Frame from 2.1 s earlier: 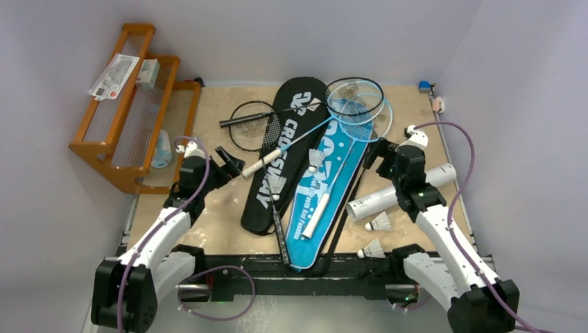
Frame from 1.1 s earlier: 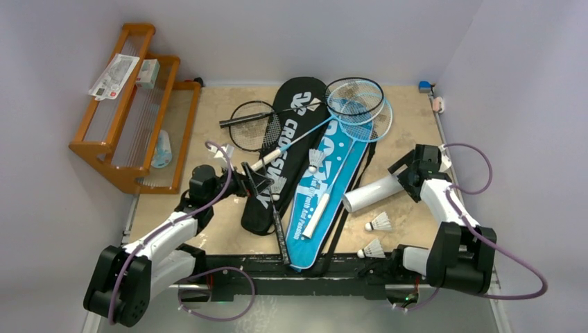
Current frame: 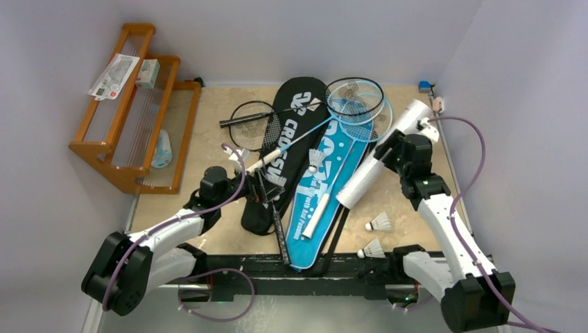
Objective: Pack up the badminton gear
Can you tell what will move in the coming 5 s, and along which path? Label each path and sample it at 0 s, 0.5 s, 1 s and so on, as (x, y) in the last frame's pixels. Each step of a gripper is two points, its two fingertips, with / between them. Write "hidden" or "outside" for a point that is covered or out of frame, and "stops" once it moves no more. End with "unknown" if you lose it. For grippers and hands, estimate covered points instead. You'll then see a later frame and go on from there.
white shuttlecock tube: (383, 155) (376, 166) (385, 174) (388, 175) (377, 134) (331, 134) (322, 136) (309, 144) (285, 154) (265, 174) (259, 201)
clear plastic tube lid: (422, 106) (394, 117) (401, 126) (405, 128) (384, 69) (314, 67) (302, 70) (288, 82) (278, 91) (280, 117) (296, 158)
left gripper: (260, 172)/(282, 190) (261, 162)/(287, 181) (262, 155)/(291, 173) (262, 154)/(291, 172) (262, 150)/(293, 169) (265, 133)/(303, 151) (274, 118)/(314, 145) (279, 118)/(318, 141) (271, 127)/(298, 145) (263, 148)/(281, 166) (261, 178)/(278, 197)
right gripper: (375, 153)/(391, 169) (372, 152)/(389, 169) (377, 162)/(396, 177) (376, 168)/(397, 184) (366, 141)/(385, 154) (329, 152)/(353, 144) (321, 156)/(344, 141) (310, 163)/(329, 144) (318, 151)/(336, 135) (323, 147)/(337, 132) (314, 161)/(318, 144)

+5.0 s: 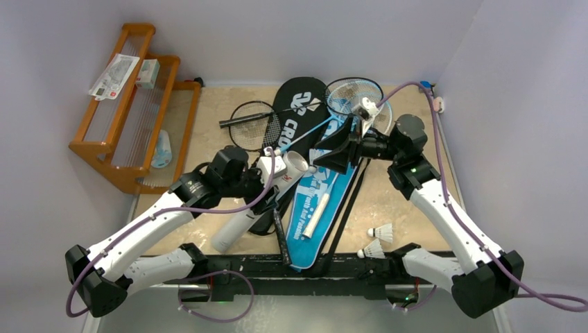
white shuttlecock tube: (259, 202) (261, 201) (261, 200) (255, 196) (248, 195) (249, 194) (251, 192) stops
clear plastic tube lid: (297, 161) (298, 163) (308, 154) (337, 128) hidden hidden (348, 174) stops
white shuttlecock: (315, 160) hidden (315, 160) (315, 160) (315, 160) (315, 160) (315, 160) (316, 160) (320, 151) (317, 142) (303, 149)
left gripper: (261, 180)/(277, 199) (262, 180)/(279, 199) (261, 180)/(279, 198) (256, 175)/(274, 197) (249, 166)/(266, 196) (246, 165)/(267, 196) stops
right gripper: (313, 162)/(317, 145) (304, 173)/(305, 163) (311, 162)/(313, 159) (333, 140)/(337, 139) (337, 166)/(348, 170) (327, 162)/(341, 164) (314, 151)/(330, 149) (313, 154)/(324, 151) (321, 150)/(327, 150) (318, 144)/(323, 142) (302, 157)/(304, 147)

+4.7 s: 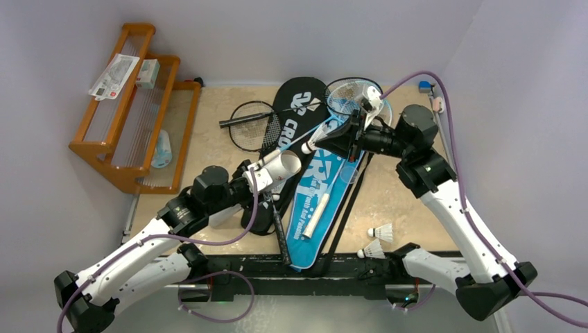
white shuttlecock tube: (253, 190) (251, 189) (250, 189) (248, 189) (248, 189) (247, 190) (236, 184) (229, 180) stops
white shuttlecock: (314, 141) (295, 154) (284, 160) (280, 160) (280, 160) (280, 161) (263, 150) (252, 143) (251, 143) (255, 144) (256, 144)
left gripper: (246, 163)/(268, 192) (244, 163)/(267, 192) (242, 163)/(265, 192) (238, 163)/(263, 191) (238, 163)/(263, 192) (238, 164)/(263, 192) (224, 159)/(252, 186) (214, 156)/(245, 182) stops
right gripper: (315, 143)/(319, 140) (293, 165)/(295, 151) (286, 171)/(290, 152) (293, 162)/(302, 145) (292, 158)/(302, 143) (285, 158)/(293, 146) (288, 160)/(296, 145) (285, 164)/(293, 147) (274, 173)/(279, 154) (285, 178)/(277, 158) (291, 180)/(279, 160)

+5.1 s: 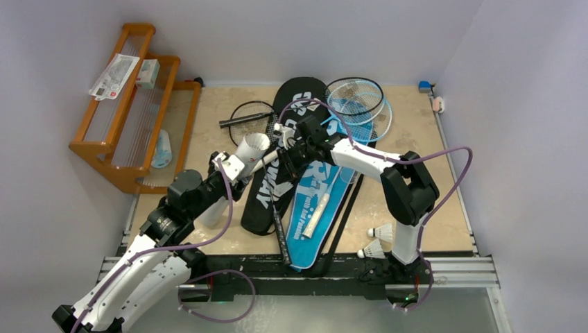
white shuttlecock tube: (232, 180) (233, 180) (233, 180) (233, 180) (233, 180) (235, 180) (242, 183) (248, 188) (251, 189) (254, 190) (256, 191)
white shuttlecock: (256, 143) (257, 143) (257, 143) (257, 143) (256, 143) (258, 144) (268, 149) hidden hidden hidden hidden
white shuttlecock: (281, 190) (276, 187) (274, 186) (277, 183) (279, 179) (289, 167) (300, 140) (288, 148) (286, 153) (286, 158) (286, 162)
left gripper: (216, 155)/(249, 181) (217, 155)/(250, 181) (217, 155)/(250, 181) (217, 155)/(250, 181) (216, 155)/(249, 181) (218, 155)/(251, 181) (226, 155)/(256, 184) (237, 163)/(263, 191) (242, 165)/(266, 194) (245, 167)/(269, 196) (248, 169)/(272, 198)
right gripper: (292, 180)/(280, 160) (290, 182)/(278, 162) (284, 182)/(275, 162) (283, 175)/(276, 159) (286, 176)/(280, 163) (295, 167)/(291, 160) (306, 145)/(309, 142) (293, 152)/(296, 148) stops

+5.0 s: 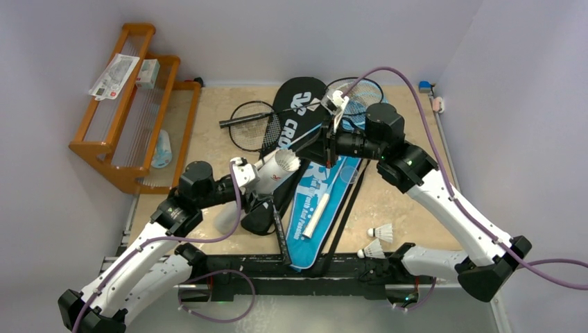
white shuttlecock: (380, 233) (380, 233) (380, 233) (380, 233) (380, 232) (379, 232) (373, 229) (364, 223) (361, 223) (363, 210) (338, 154)
right gripper: (295, 155)/(298, 150) (292, 159)/(298, 149) (289, 163)/(298, 147) (328, 176)/(340, 178) (350, 188)/(367, 202) (359, 197)/(382, 219) (362, 203)/(387, 229) (361, 203)/(380, 218) (359, 207)/(375, 219) (361, 197)/(369, 203) (338, 143)/(343, 145)

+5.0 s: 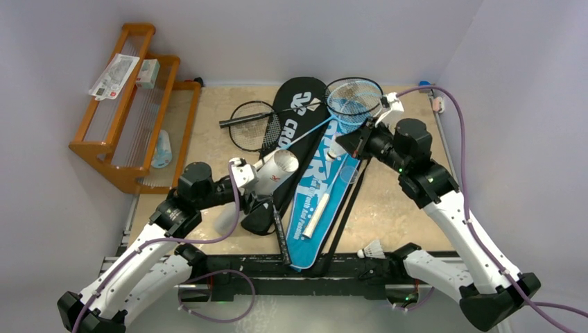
white shuttlecock: (336, 150) (310, 136) (292, 151) (290, 159) (289, 161) hidden hidden hidden (288, 162) stops
right gripper: (336, 139)/(341, 141) (314, 134)/(317, 132) (295, 152)/(297, 147) (291, 161)/(294, 148) (288, 169)/(293, 149) (283, 175)/(287, 154) (277, 182)/(284, 158) (283, 179)/(296, 154) (316, 163)/(330, 149) (357, 189)/(378, 211) (356, 225)/(388, 236)

